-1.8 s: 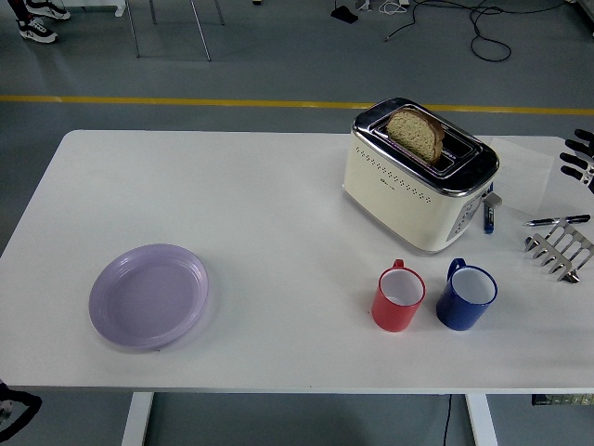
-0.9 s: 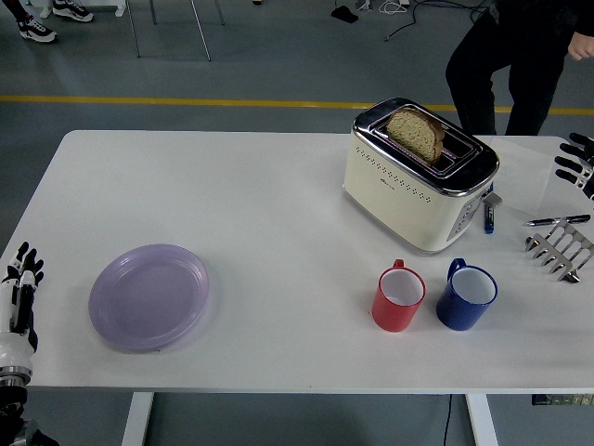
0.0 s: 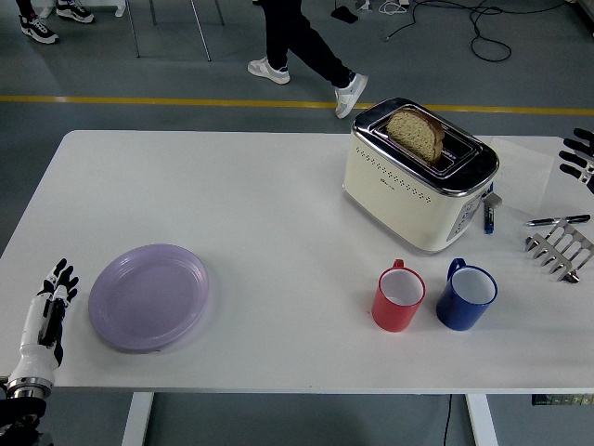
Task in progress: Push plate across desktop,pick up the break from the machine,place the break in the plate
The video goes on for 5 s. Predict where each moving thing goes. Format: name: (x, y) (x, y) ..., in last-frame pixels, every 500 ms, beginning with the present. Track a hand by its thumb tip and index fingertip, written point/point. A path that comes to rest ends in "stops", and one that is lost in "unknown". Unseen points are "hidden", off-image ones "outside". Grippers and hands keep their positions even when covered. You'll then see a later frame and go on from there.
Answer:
purple plate: (148, 296) (148, 296) (154, 298) (174, 301) (200, 306) (227, 310) (258, 319) (266, 320) (271, 321) stops
left robot hand: (48, 282)/(64, 260) (59, 281)/(76, 260) (71, 279)/(89, 257) (89, 276)/(107, 255) (113, 278)/(132, 258) (138, 274)/(157, 256) (170, 271)/(187, 258) (186, 269)/(207, 258) (199, 267)/(222, 255) (159, 238)/(175, 221) (96, 221)/(105, 202)
right robot hand: (592, 153)/(575, 131) (591, 154)/(570, 132) (587, 156)/(563, 133) (580, 156)/(555, 133) (577, 156)/(552, 134) (575, 158)/(550, 136) (573, 157)/(548, 135) (570, 159)/(546, 137) (568, 160)/(544, 139) (572, 149)/(553, 118) (520, 115)/(527, 77)

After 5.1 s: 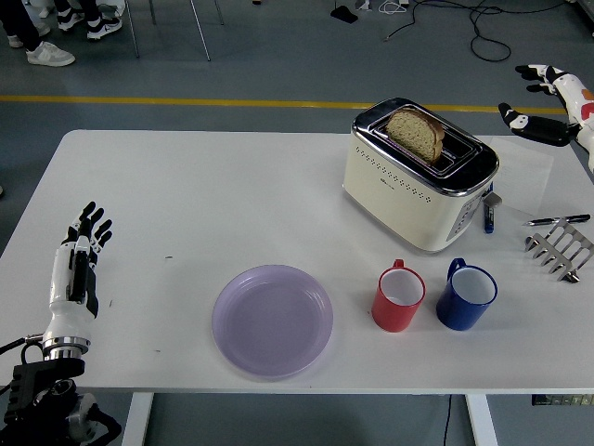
slice of bread: (413, 149) (413, 149) (413, 149) (413, 149) (413, 149) (413, 149) (413, 145) (419, 95) (362, 85) (320, 209) (288, 290)
right robot hand: (501, 106)/(516, 68) (431, 99)/(446, 49) (403, 117)/(416, 75) (398, 130)/(409, 96) (397, 137)/(409, 106) (402, 133)/(411, 110) (407, 123)/(412, 104) (416, 61)/(420, 40) (363, 45)/(364, 19) (312, 171)/(312, 150) (277, 255)/(275, 238)

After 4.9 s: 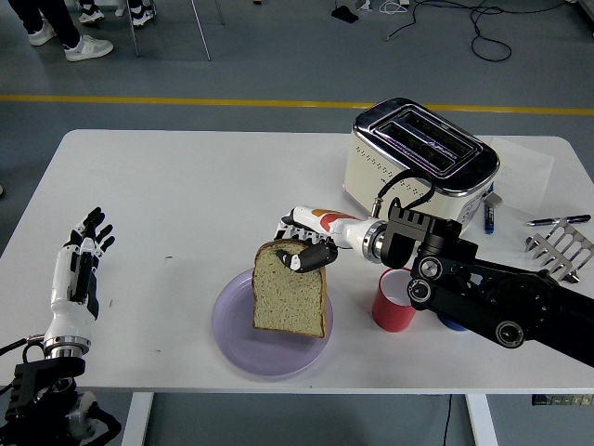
slice of bread: (290, 288) (282, 299) (276, 292) stops
left robot hand: (89, 225)/(98, 208) (90, 224)/(98, 207) (91, 224)/(98, 208) (92, 225)/(98, 209) (92, 224)/(97, 208) (84, 220)/(88, 204) (78, 222)/(81, 205) (76, 220)/(81, 202) (75, 219)/(80, 201) (71, 219)/(78, 201) (73, 209)/(94, 192)
right robot hand: (278, 253)/(276, 236) (274, 262)/(273, 245) (270, 258)/(265, 238) (269, 248)/(264, 214) (256, 221)/(252, 175) (338, 83)/(315, 53) outside outside outside outside outside

